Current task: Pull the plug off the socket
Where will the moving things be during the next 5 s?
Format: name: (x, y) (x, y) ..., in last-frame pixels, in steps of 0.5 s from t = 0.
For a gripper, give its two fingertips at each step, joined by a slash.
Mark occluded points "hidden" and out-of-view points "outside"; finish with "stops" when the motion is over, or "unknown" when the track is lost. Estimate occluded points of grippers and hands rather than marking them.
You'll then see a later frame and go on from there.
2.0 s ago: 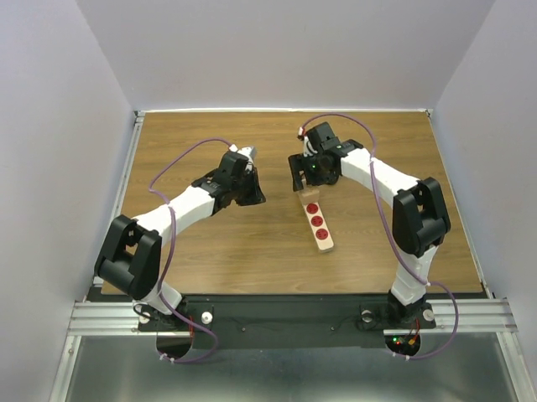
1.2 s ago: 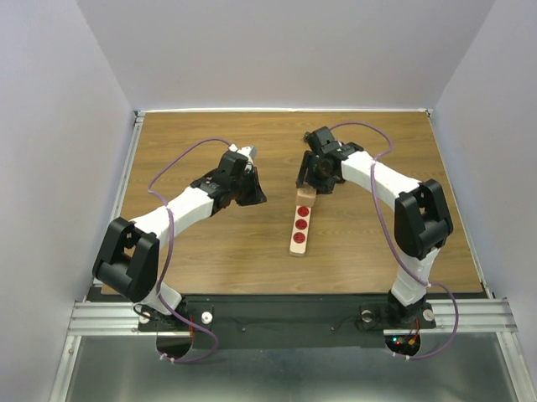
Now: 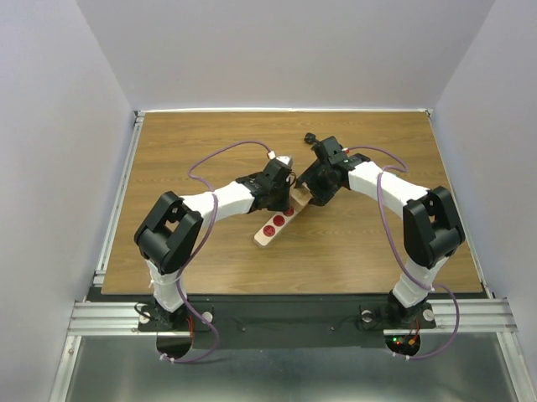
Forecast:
robot's left gripper: (285, 207)/(288, 207) (275, 210)/(282, 212) (278, 210)/(283, 212) (279, 212)/(284, 214) (277, 215)/(283, 218) (280, 217)/(280, 217) (280, 218)/(280, 218) (282, 218)/(282, 218) (286, 218)/(286, 218) (300, 222)/(300, 222) (297, 217)/(297, 217)
robot's right gripper: (294, 189)/(307, 203) (291, 190)/(304, 203) (290, 190)/(303, 203) (289, 189)/(302, 203) (289, 189)/(301, 203) (288, 189)/(301, 202) (288, 188)/(301, 202) (291, 187)/(303, 201) (288, 177)/(299, 191) (289, 155)/(289, 155) (317, 155)/(317, 156)

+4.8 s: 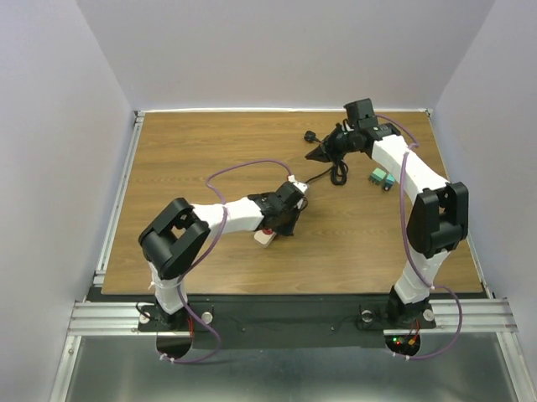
cream power strip with red sockets: (280, 214) (280, 214) (280, 214) (282, 215) (290, 217) (297, 218) stops
beige cube plug: (294, 192) (294, 192) (294, 192) (291, 190) hidden hidden (279, 199) stops
robot's left gripper: (291, 231)/(291, 231) (270, 170)/(270, 170) (254, 200)/(254, 200) (272, 216)/(272, 216) (286, 229)/(286, 229) (307, 234)/(307, 234) (257, 156)/(257, 156) (256, 176)/(256, 176) (271, 189)/(271, 189) (269, 195)/(269, 195) (272, 195)/(272, 195)
robot's right gripper: (306, 157)/(306, 157) (326, 183)/(326, 183) (320, 204)/(320, 204) (302, 197)/(302, 197) (281, 195)/(281, 195) (283, 202)/(283, 202) (299, 180)/(304, 181) (309, 175)/(320, 177) (303, 186)/(319, 187) (284, 199)/(301, 191) (275, 200)/(290, 187)

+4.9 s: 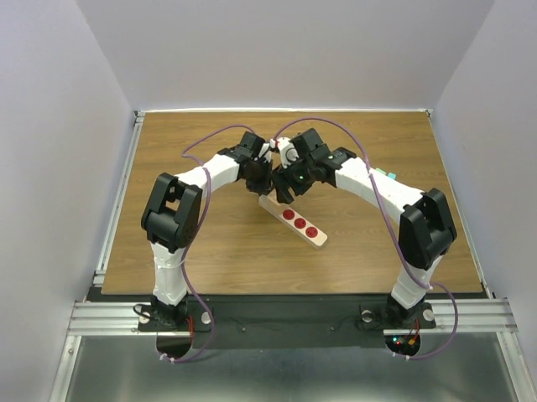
cream power strip with red sockets: (294, 219) (294, 219) (294, 219) (294, 219) (299, 221) (304, 223) (303, 227) (301, 231) stops
beige cube plug: (279, 199) (279, 199) (279, 199) (279, 199) (283, 201) (288, 204) stops
robot's left gripper: (272, 195)/(272, 195) (274, 194)/(274, 194) (275, 194)/(275, 194) (275, 194)/(275, 194) (275, 199)/(275, 199) (273, 202)/(273, 202) (265, 209)/(265, 209) (274, 198)/(274, 198) (275, 210)/(275, 210) (275, 208)/(275, 208) (279, 205)/(279, 205)
robot's right gripper: (277, 201)/(291, 188) (270, 207)/(286, 190) (268, 210)/(285, 194) (270, 205)/(281, 195) (276, 205)/(289, 196) (275, 202)/(289, 193) (282, 209)/(296, 200) stops

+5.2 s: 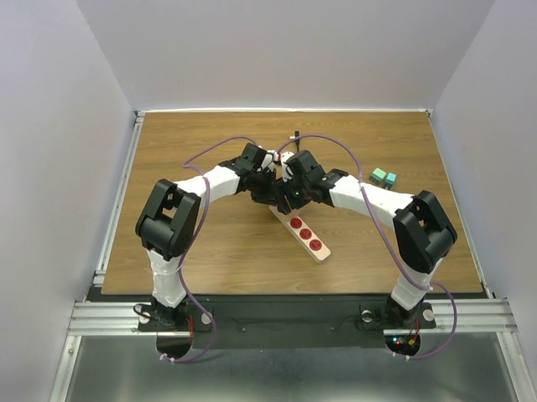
cream power strip with red sockets: (300, 230) (309, 230) (317, 229) (327, 228) (330, 202) (325, 189) (315, 218) (300, 222) (296, 223) (297, 222) (300, 218)
beige cube plug: (287, 208) (296, 207) (303, 207) (312, 206) (316, 185) (314, 173) (308, 192) (297, 193) (296, 193) (299, 192) (306, 185)
robot's left gripper: (280, 205)/(280, 205) (290, 208)/(290, 208) (298, 208)/(298, 208) (304, 208)/(304, 208) (313, 217)/(313, 217) (312, 222)/(312, 222) (272, 218)/(272, 218) (295, 212)/(295, 212) (296, 226)/(296, 226) (298, 219)/(298, 219) (307, 217)/(307, 217)
robot's right gripper: (279, 208)/(294, 200) (288, 207)/(303, 199) (296, 208)/(312, 199) (303, 208)/(318, 199) (302, 176)/(319, 168) (305, 160)/(323, 154) (299, 186)/(316, 182) (288, 192)/(305, 191) (286, 192)/(302, 192) (289, 193)/(306, 193) (295, 187)/(312, 189)

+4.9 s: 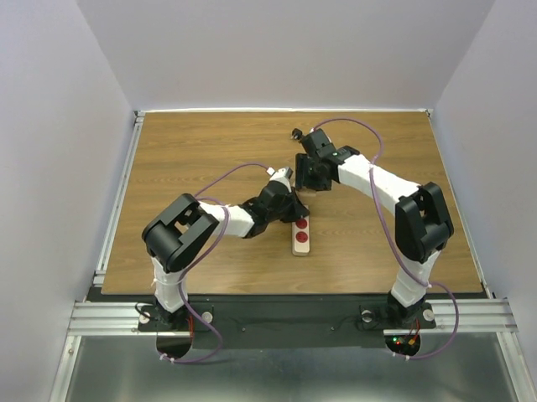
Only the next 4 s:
beige cube plug: (306, 187) (307, 171) (317, 150) (365, 168) (376, 181) (382, 193) (395, 203) stops
robot's left gripper: (306, 217)/(306, 217) (312, 217)/(312, 217) (311, 219)/(311, 219) (313, 195)/(313, 195) (281, 173)/(281, 173) (269, 176)/(271, 176) (254, 166)/(263, 165) (232, 146)/(253, 143) (222, 146)/(244, 143)
robot's right gripper: (295, 188)/(312, 189) (295, 172)/(313, 172) (305, 141)/(323, 144) (366, 155)/(384, 163) (376, 175)/(392, 182) (368, 172)/(394, 182) (362, 133)/(389, 142) (375, 137)/(401, 142) (383, 138)/(408, 144)

